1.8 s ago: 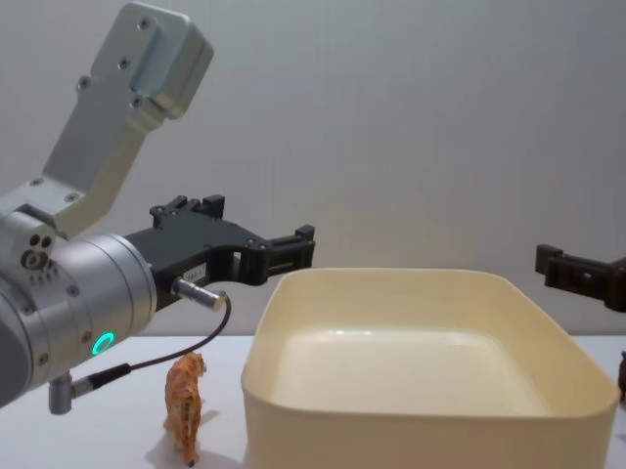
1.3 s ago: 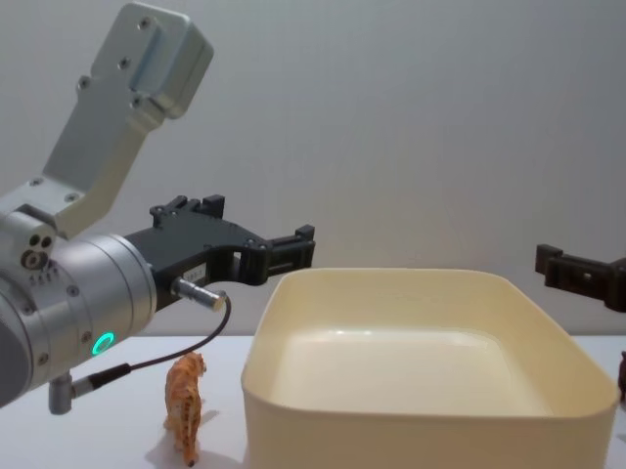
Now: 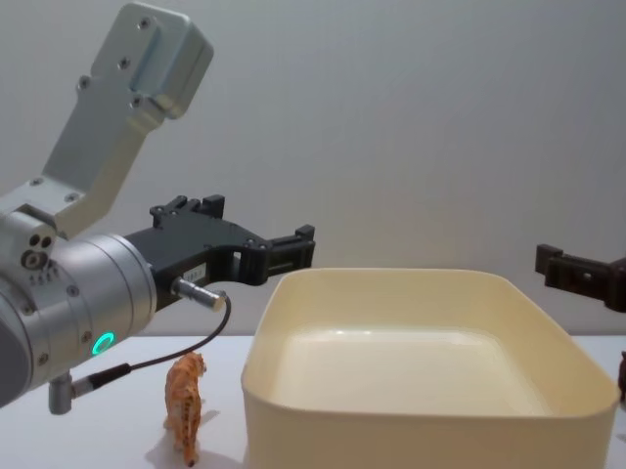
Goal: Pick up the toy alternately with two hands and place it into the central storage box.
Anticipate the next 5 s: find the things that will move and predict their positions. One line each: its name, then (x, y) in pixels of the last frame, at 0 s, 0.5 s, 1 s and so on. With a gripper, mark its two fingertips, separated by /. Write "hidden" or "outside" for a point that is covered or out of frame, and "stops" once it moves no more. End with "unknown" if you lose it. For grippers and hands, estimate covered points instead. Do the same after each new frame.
orange toy tiger: (184, 403) (184, 403) (184, 403) (184, 403) (184, 403) (184, 403) (184, 403) (184, 403) (190, 392) (203, 347) (248, 284)
left gripper: (216, 207)/(308, 244) (216, 207)/(308, 244) (218, 212)/(310, 248) (188, 249)/(282, 278) (142, 310)/(236, 333) (119, 353)/(214, 375) (127, 375)/(219, 395) (149, 386)/(215, 402) (171, 389)/(203, 397) (190, 350)/(209, 356) (237, 286)/(256, 291)

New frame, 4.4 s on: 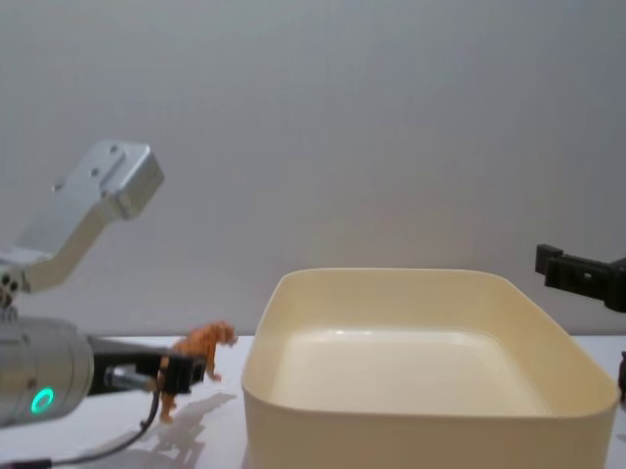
orange toy tiger: (194, 360) (239, 297) (299, 303) (341, 380) (330, 395) stops
left gripper: (180, 362)/(200, 368) (228, 298)/(247, 304) (281, 252)/(309, 261) (326, 236)/(380, 255) (340, 229)/(414, 257) (345, 227)/(423, 257) stops
right gripper: (542, 260)/(624, 260) (542, 260)/(624, 260) (542, 260)/(624, 260) (542, 260)/(624, 260) (543, 260)/(624, 260) (573, 263)/(624, 263) outside outside outside outside outside

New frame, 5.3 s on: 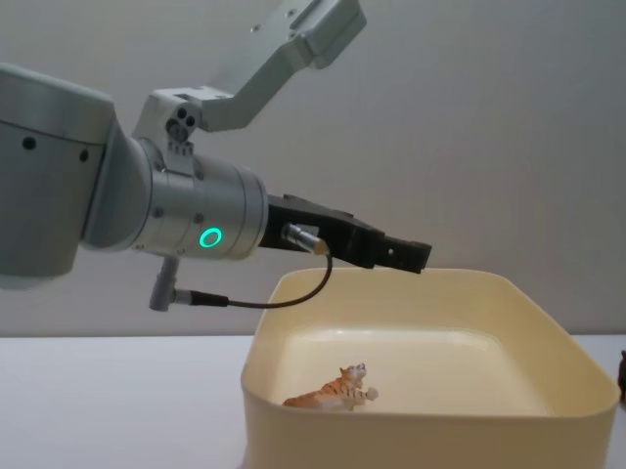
yellow toy sheep: hidden hidden (584, 234) (500, 308) (417, 382) stops
right gripper: outside outside (557, 256)/(581, 249) (525, 253)/(572, 247) (493, 250)/(563, 244) outside outside outside outside (607, 369)/(624, 365) (606, 361)/(624, 357)

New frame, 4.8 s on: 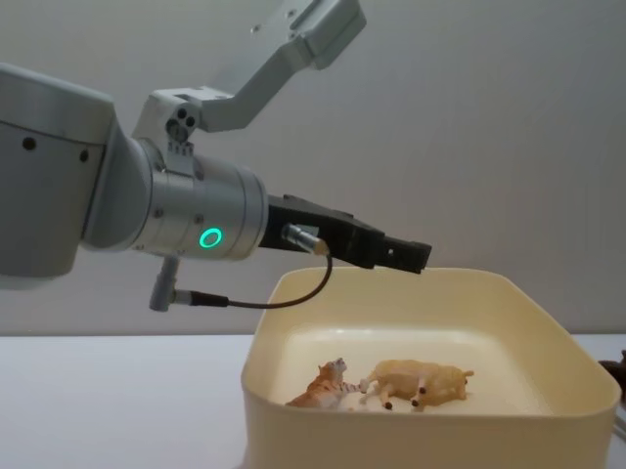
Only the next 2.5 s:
black toy panther: (624, 377) (623, 356) (621, 293) (575, 238) (515, 324) (490, 393)
right gripper: (603, 370)/(624, 366) (611, 346)/(624, 343) (610, 280)/(624, 278) (564, 225)/(580, 222) (473, 222)/(504, 218) (413, 231)/(459, 226)

